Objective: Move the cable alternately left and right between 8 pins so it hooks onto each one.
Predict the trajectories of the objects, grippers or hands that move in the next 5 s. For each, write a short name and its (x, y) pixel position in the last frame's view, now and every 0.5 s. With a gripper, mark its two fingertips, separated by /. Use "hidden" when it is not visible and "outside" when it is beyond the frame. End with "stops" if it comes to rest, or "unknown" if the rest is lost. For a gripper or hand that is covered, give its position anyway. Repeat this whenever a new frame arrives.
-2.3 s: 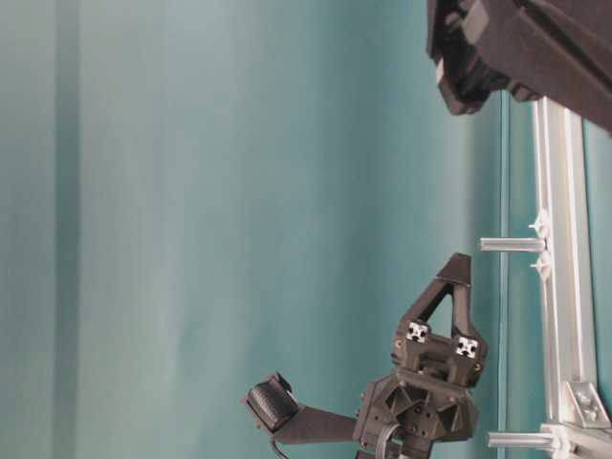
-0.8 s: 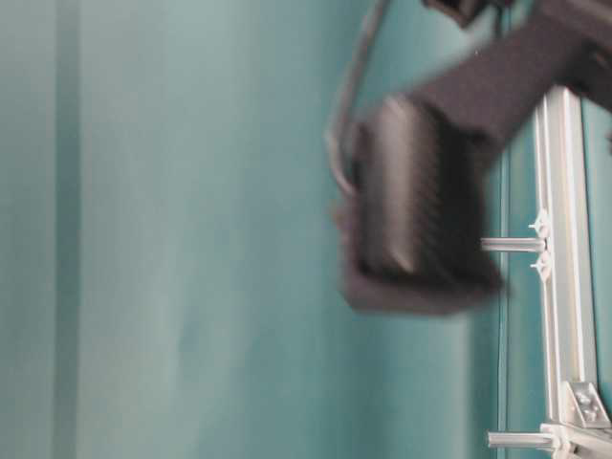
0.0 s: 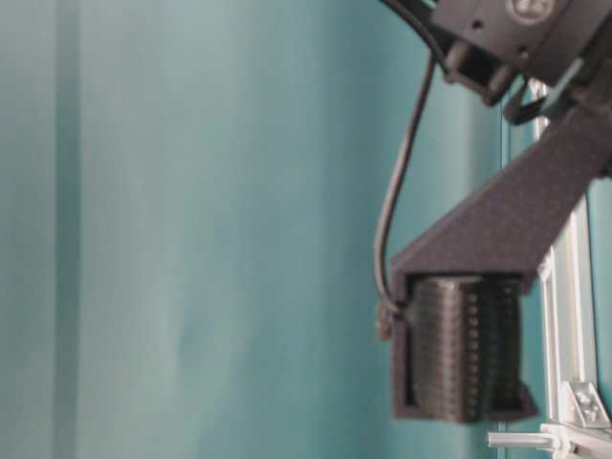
robot's right gripper: outside outside outside outside (592, 190)/(588, 167) (590, 325)/(584, 302) outside outside outside outside outside

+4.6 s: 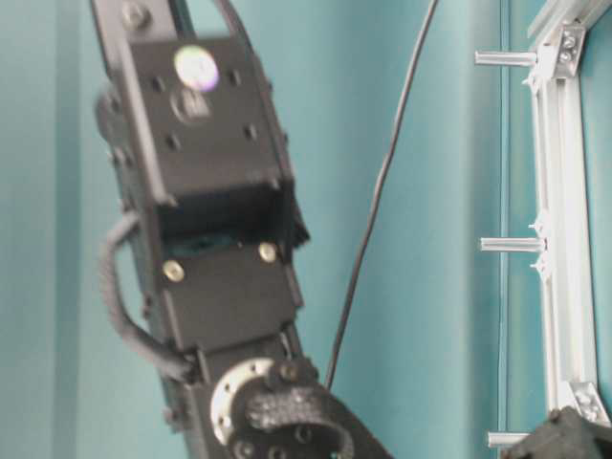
white flat cable: hidden hidden hidden (588, 440) (574, 427) hidden hidden hidden (493, 456) (503, 445) (514, 432)
robot's right gripper: outside outside outside (605, 419)/(598, 390) outside/(553, 456) outside outside outside outside (512, 451)/(511, 430) (507, 425)/(506, 404)

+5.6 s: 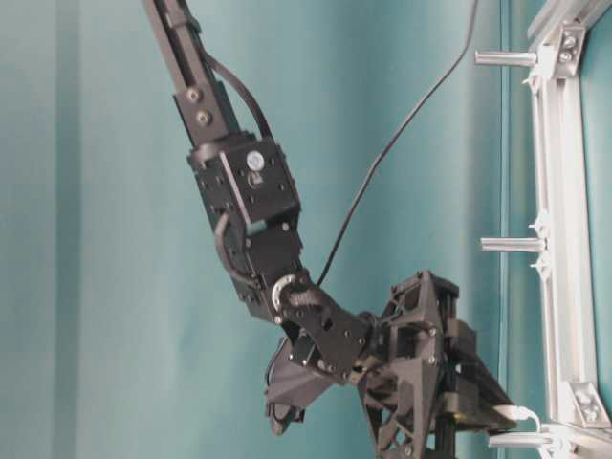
white flat cable: (528, 416) (537, 418) (549, 413) (559, 391) (556, 356) (546, 318) (539, 288) (516, 254) (524, 236) (514, 236) (504, 235)
robot's right gripper: (506, 429)/(505, 407) (496, 430)/(496, 407) (534, 425)/(533, 402) (555, 371)/(552, 349) (570, 274)/(565, 255) (554, 180)/(548, 163) (510, 144)/(504, 131) (478, 69)/(471, 59) (475, 38)/(467, 30) (407, 59)/(400, 51) (425, 54)/(419, 46)

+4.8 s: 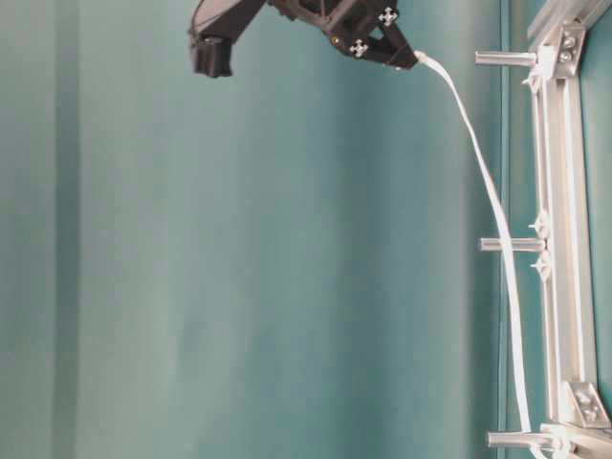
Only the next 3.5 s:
white flat cable: (503, 238) (512, 236) (517, 237) (520, 237) (523, 236) (526, 232) (529, 228) (533, 231)
robot's right gripper: (411, 65)/(404, 57) (473, 15)/(467, 6) (501, 3)/outside (515, 5)/outside (528, 13)/outside (532, 40)/outside (514, 45)/outside (492, 4)/outside

